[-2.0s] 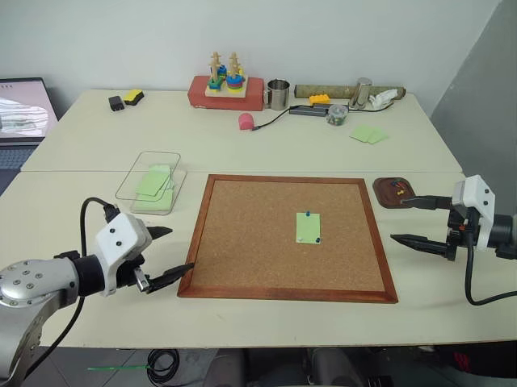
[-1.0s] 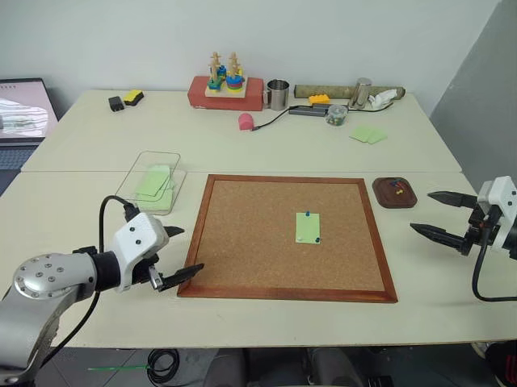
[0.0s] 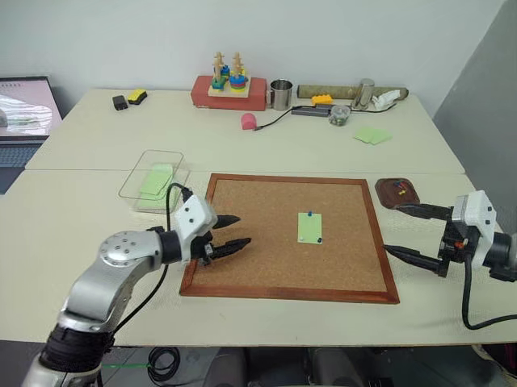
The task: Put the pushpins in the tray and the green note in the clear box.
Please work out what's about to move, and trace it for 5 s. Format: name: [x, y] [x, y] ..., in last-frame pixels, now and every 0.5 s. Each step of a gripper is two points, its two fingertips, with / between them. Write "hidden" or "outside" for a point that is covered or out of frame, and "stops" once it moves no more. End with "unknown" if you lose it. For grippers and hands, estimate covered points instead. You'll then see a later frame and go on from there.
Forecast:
left gripper: [241, 219]/[251, 239] [269, 223]/[269, 226] [275, 227]/[275, 230] stops
right gripper: [393, 207]/[382, 246] [376, 207]/[363, 244] [343, 191]/[328, 219] [322, 196]/[309, 218] [312, 204]/[305, 217] [308, 211]/[307, 214] [307, 209]/[306, 211] [329, 200]/[329, 203] [379, 191]/[379, 194] [398, 192]/[397, 194] [417, 168]/[397, 185]

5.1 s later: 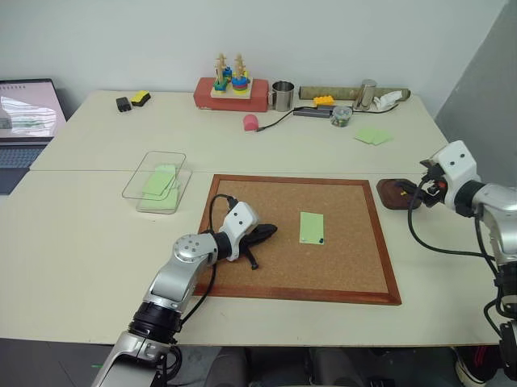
black pushpin: [322, 240] [322, 240] [322, 240] [322, 240] [320, 239] [318, 231] [325, 224] hidden hidden hidden hidden
right gripper: [420, 162]/[396, 183] [370, 193]/[356, 216] [330, 222]/[318, 242] [321, 233]/[317, 241] [317, 237]/[316, 239] [315, 229]/[314, 231] [336, 217]/[335, 219] [391, 194]/[390, 196] [402, 188]/[397, 193] [397, 168]/[387, 187] [345, 203]/[336, 222]

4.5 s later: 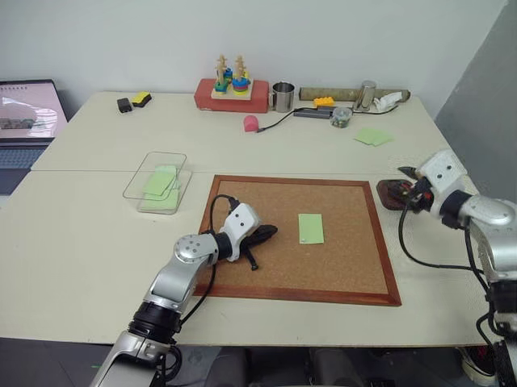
white pushpin: [303, 239] [303, 239] [303, 239] [303, 239] [299, 235] [300, 226] [299, 219] hidden hidden hidden hidden
green paper note: [310, 228] [310, 228] [310, 228] [310, 228] [307, 220] [307, 206] [303, 196] [298, 199] [296, 201] [290, 202] [286, 203]
left gripper: [278, 227]/[278, 230] [277, 228]/[277, 230] [277, 228]/[277, 231] [277, 228]/[277, 231] [274, 228]/[275, 231] [263, 221]/[272, 229] [278, 204]/[293, 212] [287, 204]/[300, 207] [298, 206]/[300, 208] [292, 206]/[293, 208] [288, 206]/[290, 207]
right gripper: [397, 168]/[387, 187] [345, 203]/[336, 222] [303, 231]/[296, 249] [301, 235]/[298, 243] [297, 233]/[296, 236] [297, 225]/[297, 228] [295, 218]/[295, 222] [291, 222]/[291, 225] [288, 226]/[288, 229] [292, 217]/[292, 220] [331, 207]/[330, 209]

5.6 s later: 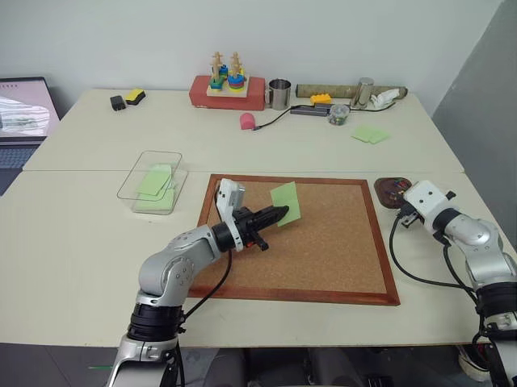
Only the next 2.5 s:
green paper note: [286, 204] [233, 183] [167, 157] [138, 160] [143, 171] [148, 172]
left gripper: [288, 206]/[289, 208] [235, 186]/[237, 187] [169, 161]/[172, 162] [135, 158]/[147, 161] [127, 160]/[158, 172] [125, 160]/[162, 179]
right gripper: [401, 194]/[399, 197] [367, 177]/[359, 190] [319, 160]/[310, 182] [294, 158]/[286, 184] stops

